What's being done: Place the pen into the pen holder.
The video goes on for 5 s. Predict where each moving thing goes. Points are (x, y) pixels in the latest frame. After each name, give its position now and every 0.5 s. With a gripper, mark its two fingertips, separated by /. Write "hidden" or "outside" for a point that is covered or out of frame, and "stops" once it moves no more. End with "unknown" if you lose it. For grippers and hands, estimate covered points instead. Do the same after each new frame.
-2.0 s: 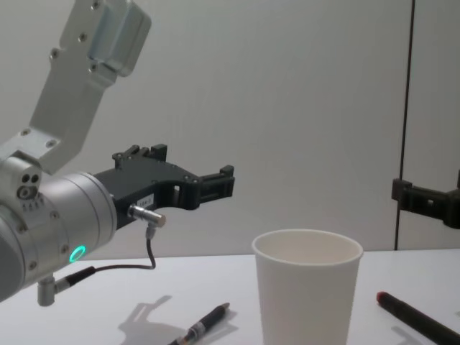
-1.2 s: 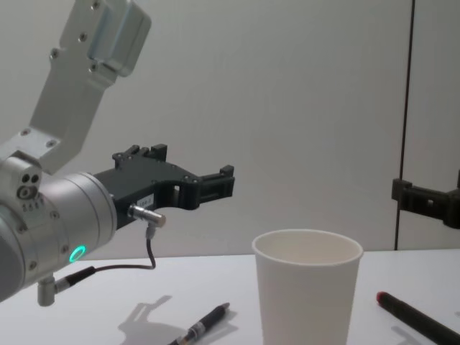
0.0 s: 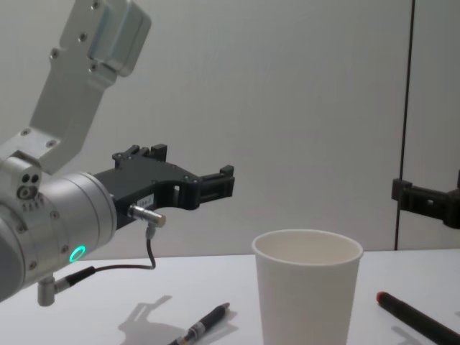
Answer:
right gripper: (397, 191)/(459, 182) (397, 191)/(459, 182) (397, 191)/(459, 182) (391, 193)/(452, 183) (381, 206)/(432, 196) (375, 230)/(419, 219) (370, 255)/(408, 244) (367, 288)/(401, 276) (364, 317)/(397, 303) (364, 320)/(395, 307) (366, 320)/(395, 309)

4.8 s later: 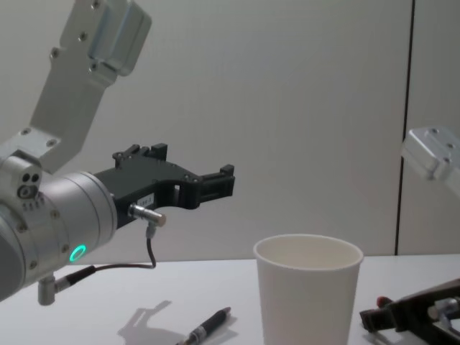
black marker with red ends: (430, 331) (429, 333) (427, 334) (423, 336) (422, 336) (423, 336) (423, 336) (423, 322) (418, 275) (407, 215) (391, 168)
black ballpoint pen: (197, 336) (198, 336) (199, 336) (200, 336) (200, 335) (200, 335) (199, 335) (194, 331) (188, 328) (192, 331) (194, 331)
right gripper: (365, 321)/(396, 308) (367, 320)/(395, 309) (370, 320)/(392, 311) (374, 319)/(387, 313) (376, 318)/(386, 314) (378, 318)/(387, 313) (379, 317)/(389, 313) (379, 303)/(389, 298) (374, 250)/(387, 246) (363, 183)/(379, 178) (349, 133)/(367, 127)

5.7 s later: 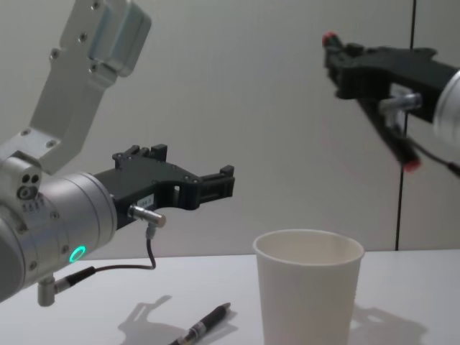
black marker with red ends: (370, 103) (318, 129) (279, 152) (272, 175) (279, 221) (287, 261) (279, 261) stops
left gripper: (160, 157)/(228, 181) (160, 157)/(228, 181) (160, 157)/(228, 181) (160, 157)/(228, 181) (160, 157)/(228, 181) (160, 157)/(228, 181) (160, 157)/(228, 181) (160, 157)/(228, 181) (160, 157)/(228, 181) (155, 159)/(223, 183) (129, 167)/(198, 190)
right gripper: (331, 62)/(350, 55) (279, 86)/(299, 78) (239, 107)/(260, 100) (230, 120)/(254, 112) (222, 128)/(260, 116) (233, 120)/(295, 103) (287, 91)/(359, 75) (399, 119)/(442, 106) outside outside outside

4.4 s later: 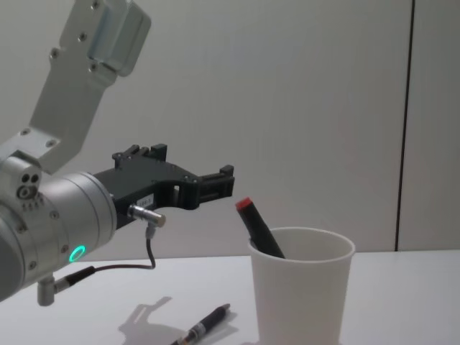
left gripper: (160, 157)/(228, 181) (135, 166)/(203, 189) (101, 205)/(169, 228) (105, 244)/(171, 271) (122, 276)/(188, 308) (128, 297)/(194, 329) (132, 310)/(198, 343) (135, 321)/(203, 344) (138, 326)/(207, 344) (139, 326)/(208, 344) (139, 330)/(208, 344)

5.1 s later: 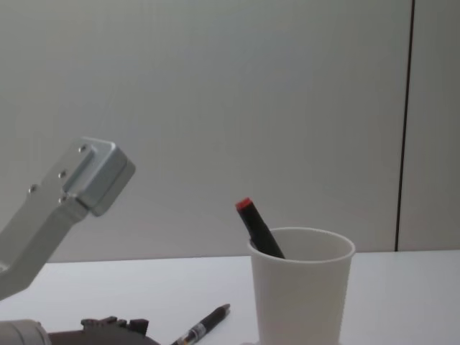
black ballpoint pen: (195, 332) (195, 332) (198, 334) (201, 336) (201, 335) (196, 326) (170, 266) (146, 208) hidden hidden hidden
left gripper: (139, 331)/(208, 344) (139, 340)/(208, 344) (150, 342)/(193, 344) (161, 344)/(178, 344) (162, 344)/(175, 344) (159, 341)/(174, 344) (137, 282)/(152, 288) (115, 206)/(132, 212) (116, 117)/(134, 123) (117, 28)/(136, 33) (127, 0)/(147, 0)

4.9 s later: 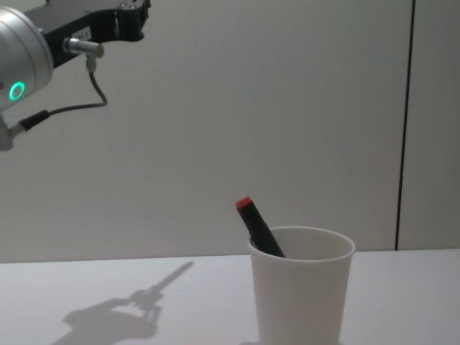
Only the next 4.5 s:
left gripper: (126, 0)/(145, 0) (134, 0)/(154, 0) (141, 0)/(160, 0) (152, 0)/(171, 0) (171, 0)/(190, 6) (172, 1)/(190, 6) (163, 3)/(181, 9) (158, 2)/(176, 8) stops
right gripper: outside (445, 65)/(459, 72) (430, 52)/(459, 63) (377, 10)/(423, 38) (336, 0)/(375, 21) (303, 0)/(326, 34) (263, 0)/(281, 22) (244, 0)/(259, 8) (222, 0)/(235, 1) (205, 0)/(216, 0)

